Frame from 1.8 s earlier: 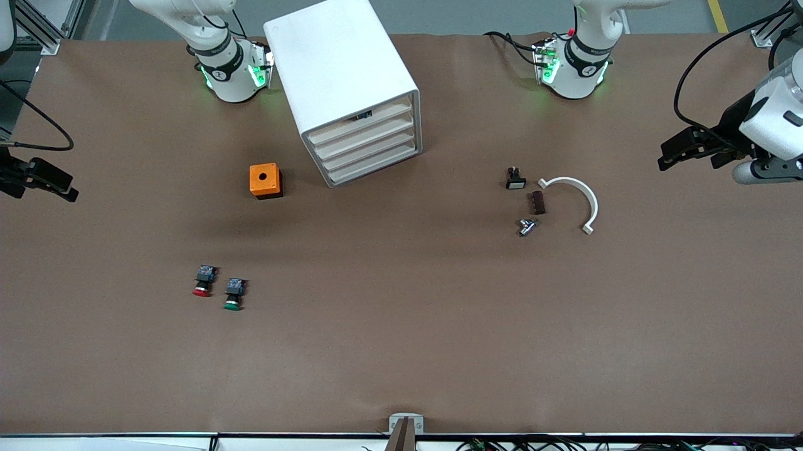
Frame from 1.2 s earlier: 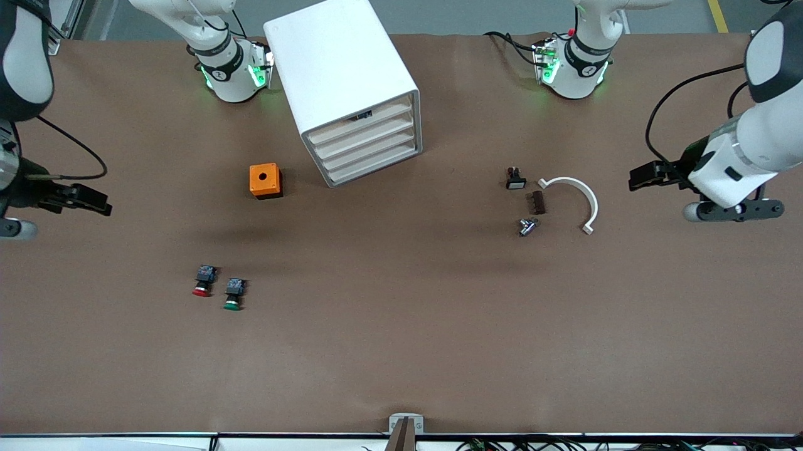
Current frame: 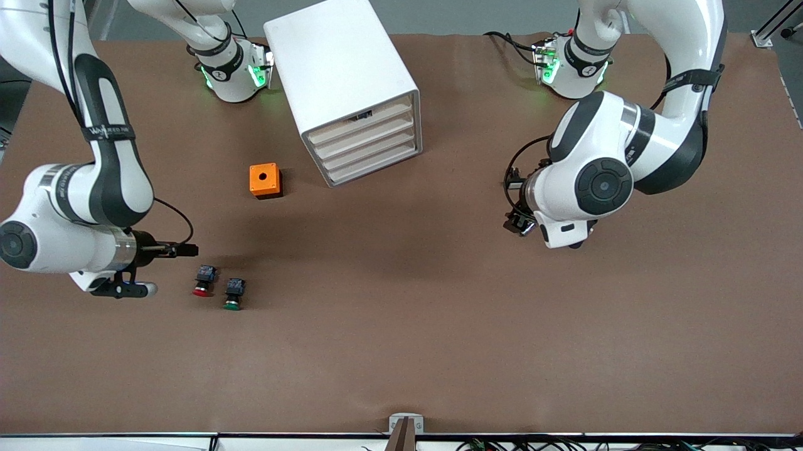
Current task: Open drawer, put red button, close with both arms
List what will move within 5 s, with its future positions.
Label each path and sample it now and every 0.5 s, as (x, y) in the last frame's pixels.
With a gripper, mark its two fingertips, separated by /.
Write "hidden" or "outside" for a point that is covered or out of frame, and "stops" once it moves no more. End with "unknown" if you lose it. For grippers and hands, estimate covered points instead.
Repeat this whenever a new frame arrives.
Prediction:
red push button: (205, 281) (205, 281) (205, 281) (204, 281) (198, 286) (181, 296) (165, 300) (158, 281) (145, 257) (176, 224) (231, 199)
white cabinet drawer: (351, 106) (351, 106) (351, 106) (351, 106) (351, 106) (351, 106) (351, 106) (353, 109) (358, 121) (367, 141) (373, 154)
robot's left gripper: (509, 215)/(530, 179) (467, 204)/(480, 168) (432, 190)/(439, 156) (410, 167)/(411, 141) (400, 149)/(400, 134) (391, 128)/(391, 115) (391, 123)/(392, 119) (392, 122)/(392, 119) (397, 131)/(397, 128) (406, 156)/(406, 153) (413, 172)/(413, 167)
robot's right gripper: (161, 250)/(195, 250) (178, 265)/(209, 266) (187, 267)/(217, 270) (197, 271)/(214, 272) (196, 275)/(209, 276) (178, 286)/(192, 287) (165, 292)/(180, 292) (153, 273)/(168, 273) (144, 247)/(160, 249) (175, 209)/(190, 217) (237, 184)/(250, 197)

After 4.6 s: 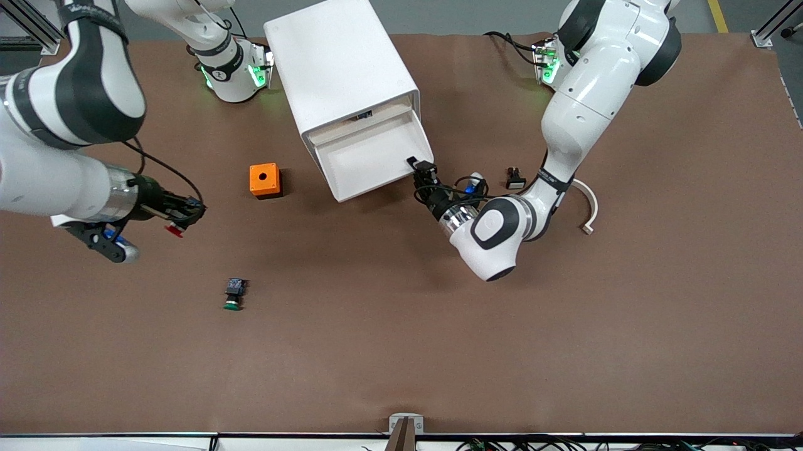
red push button: (183, 218) (240, 195) (290, 183) (339, 173) (358, 174) (367, 179) (376, 184) (376, 184) (376, 184) (376, 183) (372, 172)
robot's left gripper: (408, 160)/(408, 157) (413, 173)/(413, 166) (410, 190)/(419, 163) (423, 215)/(441, 186) (431, 262)/(447, 228) (445, 261)/(469, 232) (442, 261)/(470, 237) (424, 260)/(455, 239) (401, 247)/(433, 231) (376, 224)/(409, 212) (372, 200)/(404, 189)
robot's right gripper: (185, 203)/(200, 212) (250, 179)/(262, 192) (294, 169)/(303, 184) (353, 159)/(360, 173) (378, 164)/(383, 178) (384, 173)/(388, 187) (377, 168)/(387, 199) (304, 196)/(327, 223) (208, 226)/(242, 243) (119, 231)/(160, 237) (69, 213)/(115, 217)

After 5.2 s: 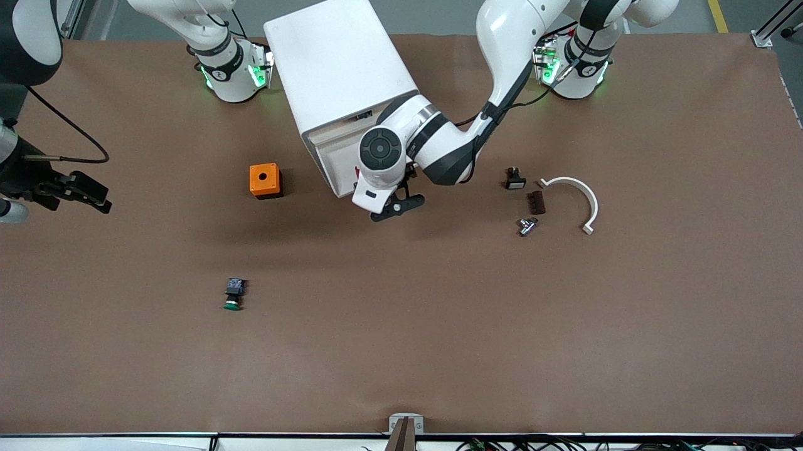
red push button: (370, 168) (363, 153) (357, 139) stops
white cabinet drawer: (368, 140) (360, 125) (353, 110) stops
robot's left gripper: (369, 192)/(401, 180) (358, 174)/(389, 160) (348, 160)/(378, 145) (347, 156)/(376, 140) (359, 177)/(391, 163) (410, 202)/(448, 193) (510, 201)/(553, 197) (579, 202)/(624, 199) (614, 186)/(661, 185) (663, 170)/(711, 169) (689, 161)/(740, 161)
robot's right gripper: (60, 206)/(108, 209) (53, 208)/(103, 209) (49, 209)/(99, 211) stops

